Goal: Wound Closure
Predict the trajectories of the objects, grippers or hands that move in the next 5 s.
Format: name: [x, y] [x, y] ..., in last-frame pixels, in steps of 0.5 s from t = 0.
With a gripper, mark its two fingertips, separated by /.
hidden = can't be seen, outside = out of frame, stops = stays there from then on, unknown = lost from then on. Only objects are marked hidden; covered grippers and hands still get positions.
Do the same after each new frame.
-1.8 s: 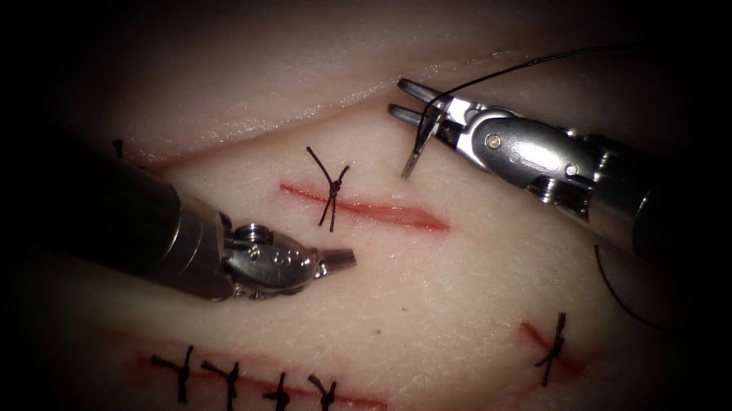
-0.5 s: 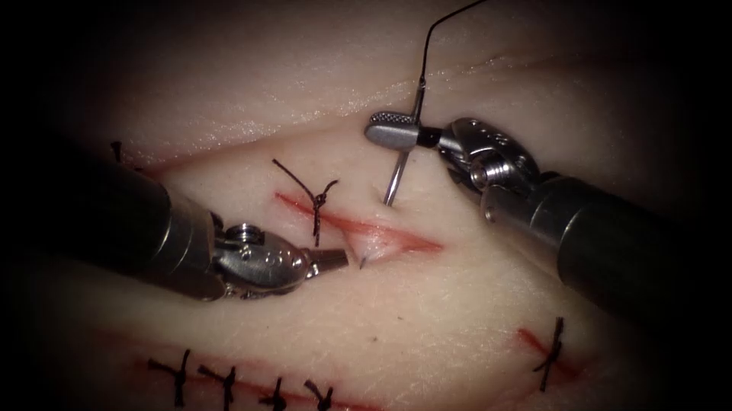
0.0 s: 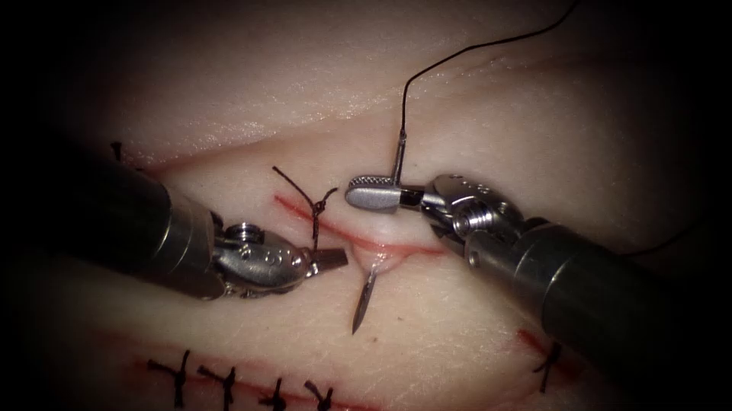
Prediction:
curved suture needle: [383, 232] [391, 223] [395, 217] [393, 221] [386, 245] [386, 241] [386, 238] [388, 236] [390, 235] [389, 227] [386, 235]
black suture thread: [543, 30] [549, 22] [557, 25] [562, 37] [557, 56] [557, 58] [557, 60] [556, 58] [555, 56] [566, 55] [562, 51]
left gripper: [344, 252]/[347, 261] [344, 256]/[347, 265] [344, 256]/[346, 266] [342, 259]/[344, 268] [347, 257]/[348, 270] [351, 250]/[345, 281] [354, 243]/[341, 293] [365, 253]/[348, 302] [381, 270]/[361, 307] [393, 269]/[378, 296] [397, 285]/[391, 303]
right gripper: [349, 182]/[347, 195] [367, 143]/[358, 182] [408, 117]/[392, 158] [399, 128]/[391, 146] [393, 159]/[386, 177] [424, 152]/[418, 181] [455, 145]/[450, 185] [463, 145]/[459, 190] [457, 151]/[453, 196] [455, 163]/[449, 208] [453, 186]/[448, 213]

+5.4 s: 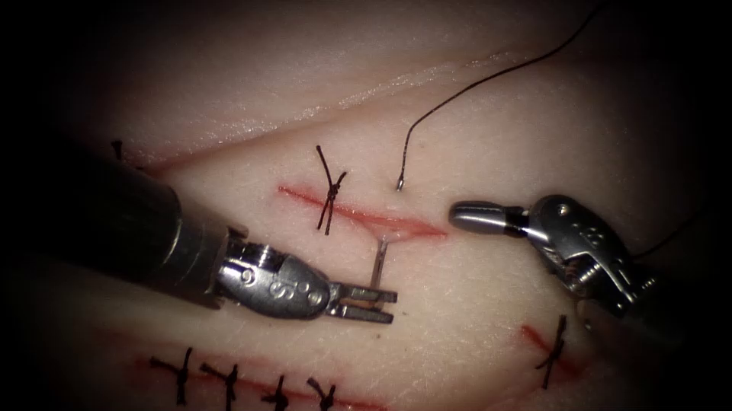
curved suture needle: [382, 248] [387, 293] [399, 257] [409, 188] [412, 178] [420, 203] [422, 206] [435, 216] [439, 227] [432, 242] [430, 248]
black suture thread: [549, 53] [549, 62] [463, 57] [341, 75] [337, 78] [338, 80] [339, 81] [338, 82] [328, 84] [305, 89] [294, 91]
left gripper: [397, 297]/[392, 319] [399, 345]/[394, 369] [411, 316]/[406, 344] [429, 253]/[427, 283] [438, 248]/[436, 275] [443, 274]/[440, 298] [445, 277]/[442, 300] [434, 247]/[430, 316] [391, 244]/[386, 312] [382, 245]/[378, 270] [388, 226]/[386, 233]
right gripper: [452, 208]/[448, 217] [448, 215]/[444, 224] [447, 211]/[443, 235] [456, 199]/[451, 239] [457, 191]/[453, 219] [432, 172]/[428, 189] [406, 177]/[402, 190] [408, 180]/[403, 191] [411, 173]/[407, 185] [409, 170]/[404, 187] [411, 170]/[404, 190]

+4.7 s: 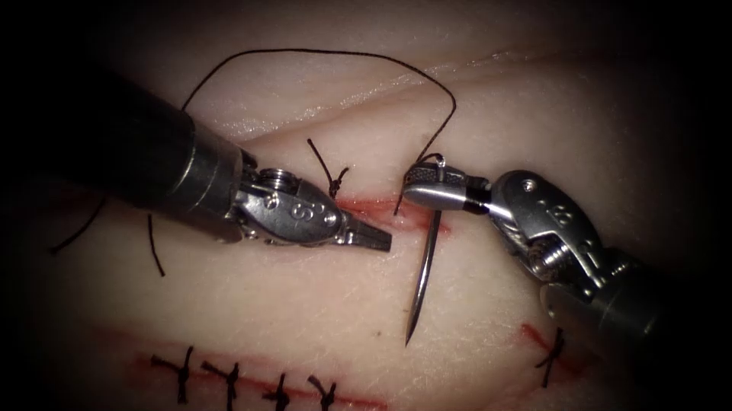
curved suture needle: [430, 249] [430, 247] [421, 225] [410, 201] [402, 181] [405, 179] [411, 179] [415, 179] [410, 179] [405, 179] [402, 186]
left gripper: [391, 237]/[389, 248] [387, 218]/[384, 224] [385, 210]/[382, 215] [378, 227]/[374, 234] [371, 237]/[368, 247] [371, 227]/[368, 236] [375, 219]/[372, 227] [378, 212]/[375, 221] [376, 208]/[373, 231] [374, 205]/[371, 240] [373, 195]/[370, 242]
right gripper: [409, 172]/[403, 192] [412, 169]/[405, 190] [401, 148]/[393, 172] [391, 126]/[383, 149] [385, 107]/[377, 130] [395, 107]/[386, 130] [402, 106]/[392, 129] [406, 105]/[396, 128] [400, 106]/[390, 129] [394, 107]/[384, 130] [389, 118]/[380, 140]

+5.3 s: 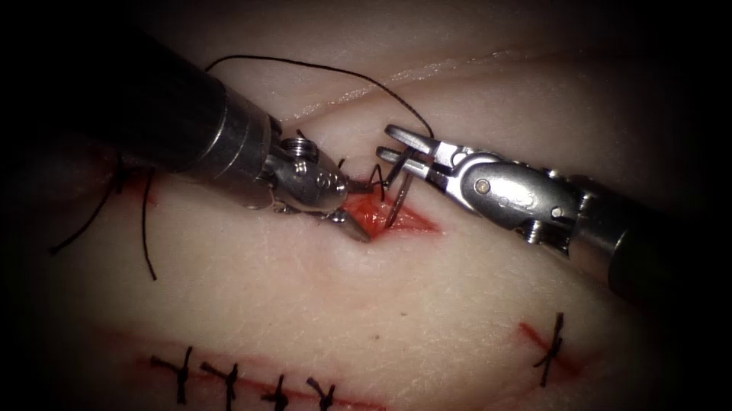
left gripper: [374, 187]/[369, 240] [377, 182]/[378, 230] [374, 242]/[377, 266] [320, 187]/[346, 277] [365, 240]/[378, 287] [381, 274]/[387, 300] [381, 287]/[385, 309] [370, 286]/[373, 304] [369, 288]/[371, 306] stops

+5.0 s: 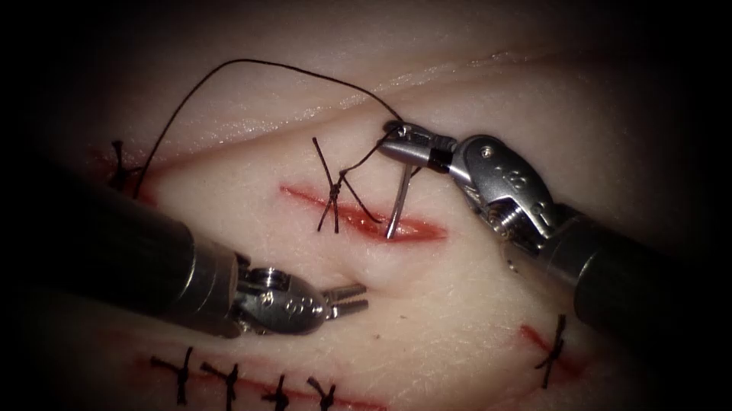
curved suture needle: [399, 199] [396, 199] [397, 200] [389, 208] [379, 216] [369, 224] [375, 235] [381, 217] [381, 247] [382, 296] [366, 372]
black suture thread: [277, 97] [281, 98] [284, 98] [284, 97] [282, 96] [281, 95] [276, 96] [277, 95] [273, 99] [268, 106] [259, 107]
left gripper: [365, 289]/[367, 305] [360, 295]/[364, 309] [358, 298]/[364, 310] [359, 299]/[363, 310] [359, 298]/[362, 309] [360, 298]/[362, 308] [349, 270]/[350, 313] [371, 247]/[368, 316] [393, 272]/[388, 327] [399, 320]/[398, 348] [376, 389]/[372, 398]
right gripper: [385, 128]/[380, 146] [380, 137]/[374, 153] [378, 148]/[373, 160] [368, 164]/[363, 174] [355, 183]/[352, 190] [343, 202]/[340, 207] [374, 182]/[385, 184] [414, 179]/[425, 189] [419, 189]/[430, 201] [417, 199]/[427, 210] [418, 206]/[425, 214]

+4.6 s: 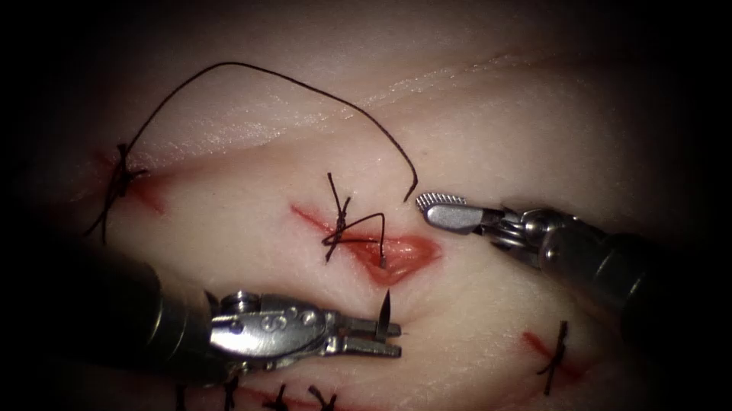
curved suture needle: [382, 306] [361, 388] [340, 360] [307, 335] [295, 308] [253, 318] [178, 313] [129, 289] [135, 284] [141, 274] [142, 274]
black suture thread: [267, 107] [257, 107] [253, 104] [260, 108] [271, 117] [373, 172] [417, 203] [406, 205] [399, 212] [381, 245] [374, 267]
left gripper: [400, 330]/[400, 352] [369, 404]/[365, 409] [328, 402]/[322, 409] [286, 393]/[280, 408] [276, 360]/[274, 392] [241, 379]/[243, 396] [162, 374]/[168, 393] [109, 348]/[118, 377] [116, 343]/[124, 371] [122, 331]/[133, 358] [122, 330]/[133, 358]
right gripper: [416, 201]/[427, 212] [419, 207]/[424, 215] [401, 219]/[399, 255] [357, 238]/[351, 290] [352, 271]/[350, 282] [309, 342]/[307, 353] [323, 312]/[317, 352] [359, 261]/[352, 305] [350, 294]/[347, 303] [325, 362]/[322, 369] [297, 377]/[293, 385]

